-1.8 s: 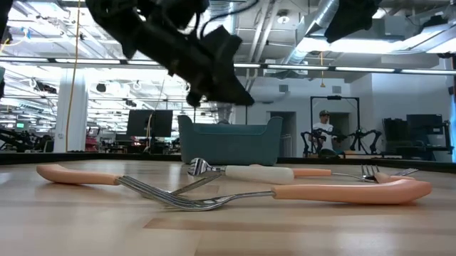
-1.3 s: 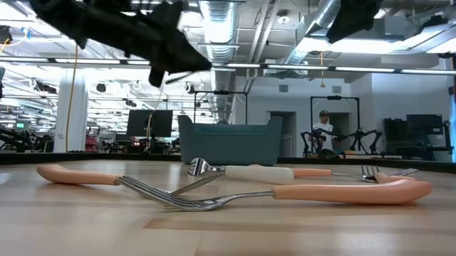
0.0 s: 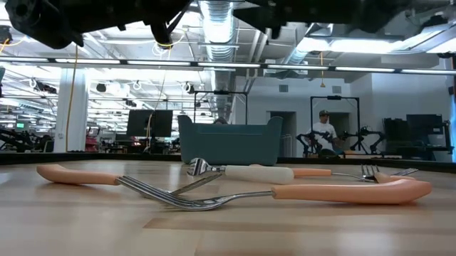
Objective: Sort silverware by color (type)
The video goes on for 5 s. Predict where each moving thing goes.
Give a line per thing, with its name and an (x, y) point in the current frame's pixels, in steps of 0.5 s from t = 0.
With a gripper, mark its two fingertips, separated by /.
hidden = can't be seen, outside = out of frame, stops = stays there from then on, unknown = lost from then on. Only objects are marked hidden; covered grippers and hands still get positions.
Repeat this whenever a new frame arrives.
dark-handled utensil: (186, 9) (192, 9) (193, 11) (193, 11) (195, 13) (201, 19) (207, 26) (224, 51) (239, 77) (237, 94) (230, 115)
robot's left gripper: outside outside outside outside outside (209, 7)/(209, 1) (205, 24)/(207, 9) (190, 32)/(193, 19) (186, 35)/(189, 23) (186, 35)/(189, 24) (185, 42)/(189, 32)
robot's right gripper: outside/(233, 13) outside outside outside outside outside outside (225, 45)/(225, 46) (241, 68)/(241, 68) (232, 86)/(232, 86) (228, 117)/(228, 116)

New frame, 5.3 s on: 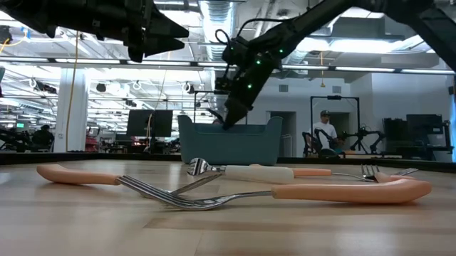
dark-handled utensil: (226, 123) (232, 131) hidden hidden hidden hidden hidden hidden hidden hidden hidden
robot's left gripper: (184, 45)/(188, 35) (183, 48)/(188, 38) (183, 48)/(188, 38) (183, 49)/(188, 39) (183, 49)/(188, 40) (179, 53)/(176, 42) (173, 40)/(163, 28) (173, 66)/(152, 54) (140, 107)/(104, 105) (126, 159)/(82, 168) (112, 152)/(66, 156)
robot's right gripper: (224, 127)/(225, 126) (231, 137)/(231, 137) (230, 143)/(231, 143) (227, 143)/(228, 142) (226, 136)/(227, 133) (254, 60)/(254, 61) outside outside outside stops

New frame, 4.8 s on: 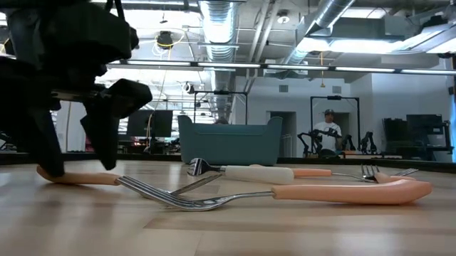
peach-handled fork: (125, 181) (125, 181) (125, 181) (125, 181) (125, 181) (138, 181) (150, 156) (150, 69) (169, 22) (180, 6) (192, 5)
robot's left gripper: (110, 166)/(64, 175) (113, 147)/(67, 145) (135, 143)/(97, 140) (123, 165)/(78, 164) (117, 180)/(69, 181) (105, 180)/(99, 180) (123, 157)/(118, 157) (136, 82)/(132, 82) (173, 12)/(171, 10) (184, 22)/(182, 20) (195, 5)/(193, 2)
robot's right gripper: outside outside outside outside outside outside outside outside outside/(329, 0) outside/(309, 4) (303, 11)/(301, 19)

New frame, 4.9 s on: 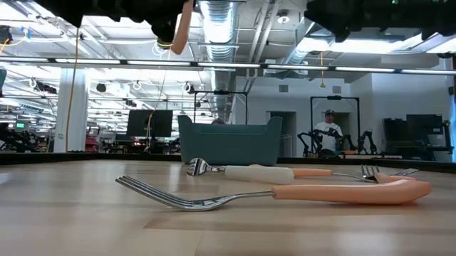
peach-handled fork: (189, 4) (207, 9) (212, 12) (216, 14) (219, 17) (221, 20) (229, 35) (229, 34) (229, 34) (229, 34) (242, 32)
robot's left gripper: (193, 2)/outside (209, 19)/(207, 17) (217, 25)/(216, 22) (218, 27)/(216, 24) (220, 30)/(218, 27) (222, 34)/(221, 32) (229, 49)/(229, 47) (230, 47)/(229, 45) (230, 47)/(229, 45) (230, 56)/(227, 46) (208, 60)/(205, 46)
robot's right gripper: (306, 5)/(304, 13) (285, 24)/(285, 35) (261, 30)/(263, 41) (231, 24)/(234, 36) (225, 19)/(228, 31) (225, 15)/(227, 28) (225, 10)/(227, 25) (225, 16)/(227, 25) (226, 24)/(226, 25) (226, 24)/(226, 25) (233, 22)/(233, 24)

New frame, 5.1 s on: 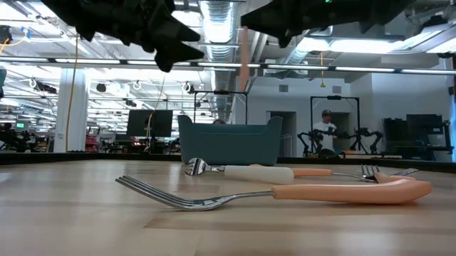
robot's left gripper: (203, 56)/(200, 42) (186, 16)/outside outside (175, 1)/outside (175, 4)/outside (175, 8)/outside (176, 12)/outside (175, 14)/outside stops
robot's right gripper: (240, 21)/(240, 22) outside outside outside outside outside outside outside outside outside outside

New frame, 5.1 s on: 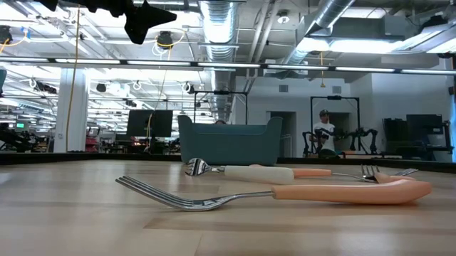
robot's right gripper: outside outside outside outside outside outside outside outside outside/(391, 23) (304, 48)/(302, 58) (258, 88)/(262, 95)

